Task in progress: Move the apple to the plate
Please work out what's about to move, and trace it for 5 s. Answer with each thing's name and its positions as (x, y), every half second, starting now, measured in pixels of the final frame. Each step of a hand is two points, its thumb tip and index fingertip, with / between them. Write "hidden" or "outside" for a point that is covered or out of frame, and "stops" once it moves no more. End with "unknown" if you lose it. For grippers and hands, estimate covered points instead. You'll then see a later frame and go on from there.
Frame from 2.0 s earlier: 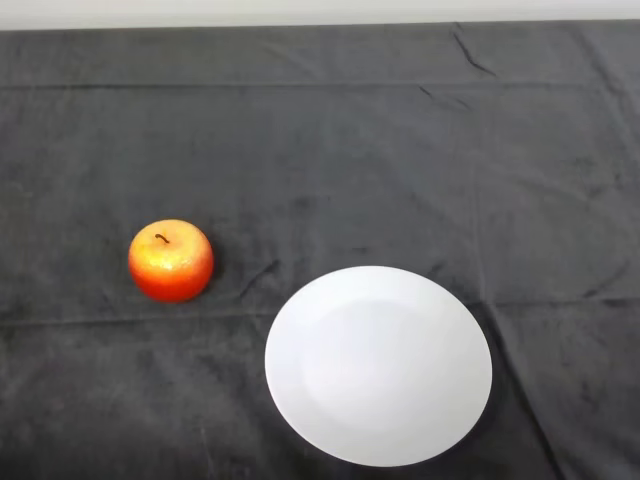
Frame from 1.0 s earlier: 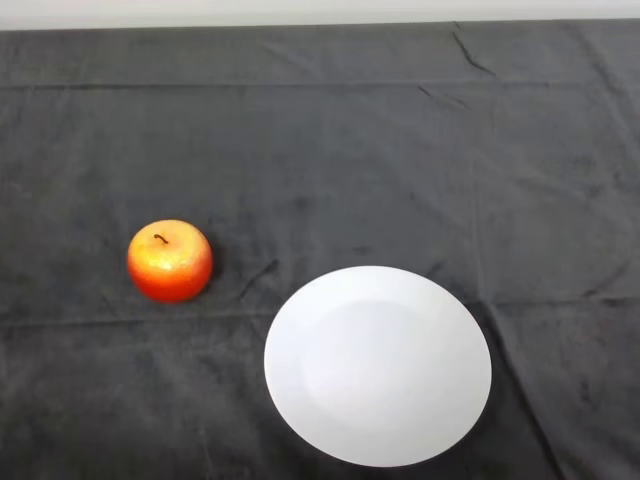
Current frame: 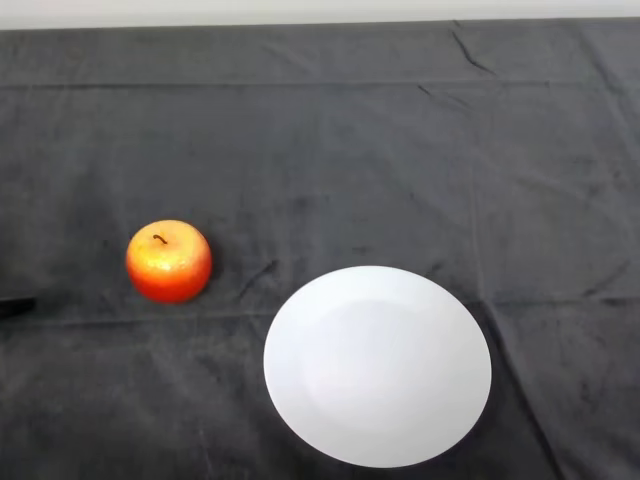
red and yellow apple: (170, 261) (170, 261) (170, 261) (170, 261) (170, 261) (170, 261) (175, 246) (170, 226) (201, 143) (256, 203) (320, 262)
black robot hand: (34, 303)/(0, 155) (80, 317)/(0, 158) (130, 326)/(50, 160) (170, 338)/(97, 172) (191, 324)/(116, 158) (213, 335)/(136, 175) (210, 287)/(189, 195) (205, 271)/(182, 174) (235, 199)/(220, 75) (274, 265)/(284, 139) (333, 323)/(361, 205)

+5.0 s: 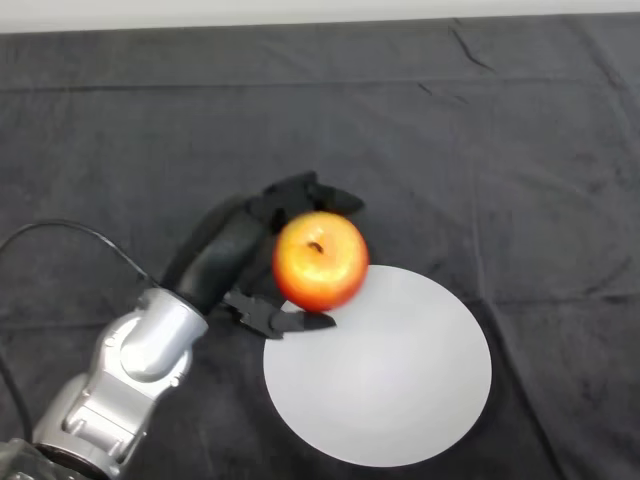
red and yellow apple: (320, 262) (366, 312) (379, 340) (380, 349) (374, 330) (376, 338) stops
black robot hand: (333, 323)/(361, 205) (369, 375)/(415, 262) (379, 402)/(431, 294) (379, 409)/(431, 304) (380, 414)/(431, 229) (330, 377)/(358, 171) (267, 281)/(218, 55) (203, 214)/(65, 0) (95, 156)/(0, 0) (3, 136)/(0, 0) outside

